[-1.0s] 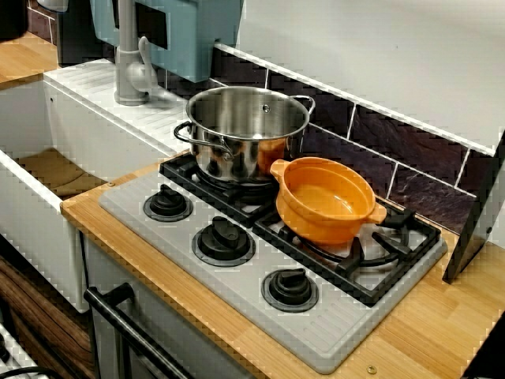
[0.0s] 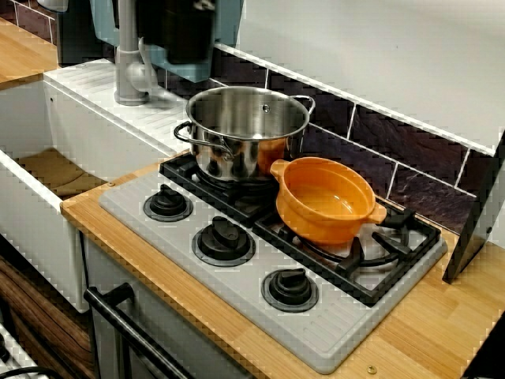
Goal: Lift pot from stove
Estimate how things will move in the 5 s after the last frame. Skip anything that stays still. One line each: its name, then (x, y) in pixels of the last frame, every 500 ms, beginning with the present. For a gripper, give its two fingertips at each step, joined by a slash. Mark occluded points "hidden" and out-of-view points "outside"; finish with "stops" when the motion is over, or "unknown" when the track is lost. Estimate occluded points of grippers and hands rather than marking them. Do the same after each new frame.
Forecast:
orange pot: (327, 201) (327, 201) (327, 201) (327, 201) (327, 201) (327, 201) (327, 201) (322, 203) (310, 203) (301, 197) (300, 165)
black robot gripper: (189, 62)/(153, 41) (290, 134)/(269, 103) (334, 169)/(311, 134) (331, 191)/(312, 156) (328, 212)/(313, 177) (325, 233)/(313, 196) (325, 251)/(312, 206) (316, 251)/(309, 214) (310, 247)/(307, 218) (308, 238)/(306, 215) (311, 207)/(308, 184)

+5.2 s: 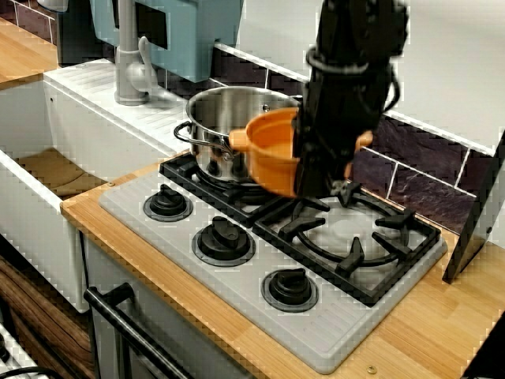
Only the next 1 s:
orange pot: (300, 152) (309, 113) (312, 76)
black robot gripper: (312, 195)/(309, 171) (325, 156)/(319, 134) (331, 116)/(324, 96)

